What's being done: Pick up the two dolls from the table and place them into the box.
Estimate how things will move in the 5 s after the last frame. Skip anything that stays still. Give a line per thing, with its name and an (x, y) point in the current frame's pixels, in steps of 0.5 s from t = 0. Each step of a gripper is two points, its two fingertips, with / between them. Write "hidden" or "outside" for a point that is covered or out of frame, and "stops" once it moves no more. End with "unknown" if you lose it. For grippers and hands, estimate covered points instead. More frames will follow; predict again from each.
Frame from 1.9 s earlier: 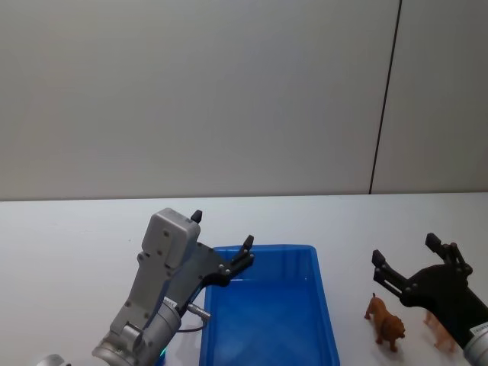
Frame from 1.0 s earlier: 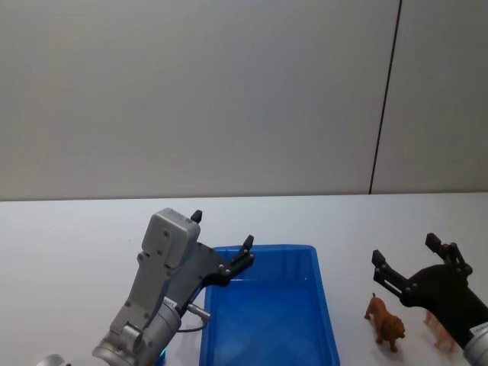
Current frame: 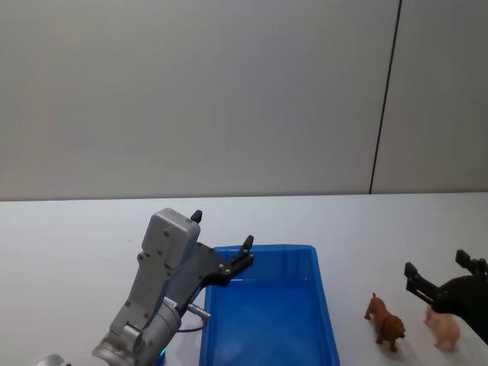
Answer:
pink toy pig: (441, 319) (441, 319) (441, 319) (441, 319) (442, 315) (435, 292) (400, 263) (342, 251) (281, 292) (238, 316) (226, 319)
right gripper: (409, 265)/(460, 252) (420, 290)/(471, 280) (425, 314)/(475, 304) (429, 324)/(468, 316) (434, 321)/(461, 314) (430, 299)/(452, 292) (395, 273)/(417, 264) (342, 264)/(361, 252) (303, 269)/(327, 253) (289, 271)/(323, 249) (308, 274)/(348, 251)

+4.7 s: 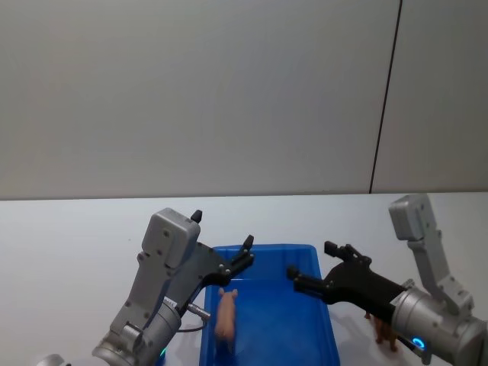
brown toy lion: (385, 322) (385, 322) (385, 322) (385, 322) (385, 322) (385, 322) (363, 290) (342, 259) (313, 263) (272, 319) (272, 319)
right gripper: (290, 270)/(327, 246) (321, 277)/(361, 254) (352, 284)/(396, 263) (368, 303)/(412, 284) (371, 321)/(406, 306) (380, 323)/(400, 311) (359, 294)/(379, 280) (338, 265)/(358, 248) (316, 252)/(341, 230) (292, 262)/(329, 232) (316, 258)/(358, 233)

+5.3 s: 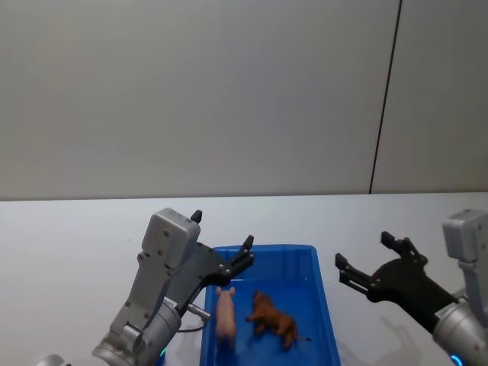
round blue toy: (149, 352) (149, 352) (149, 352) (149, 352) (149, 352) (149, 352) (148, 351) (148, 344) (154, 322) (191, 295) (236, 266)
left gripper: (199, 212)/(251, 237) (194, 216)/(246, 240) (158, 239)/(211, 262) (140, 272)/(193, 292) (123, 305)/(174, 321) (122, 330)/(167, 343) (134, 340)/(162, 348) (140, 332)/(159, 338) (147, 311)/(162, 318) (184, 287)/(197, 292) (227, 261)/(241, 264)
right gripper: (339, 256)/(384, 235) (355, 257)/(403, 237) (360, 256)/(409, 238) stops

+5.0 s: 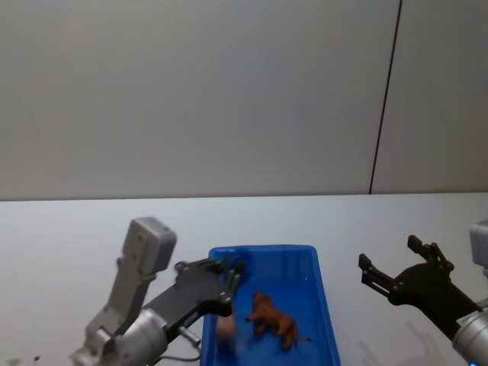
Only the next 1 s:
round blue toy: (236, 266) (276, 250) (294, 247)
left gripper: (227, 261)/(241, 264) (269, 242)/(278, 250) (290, 229)/(303, 241)

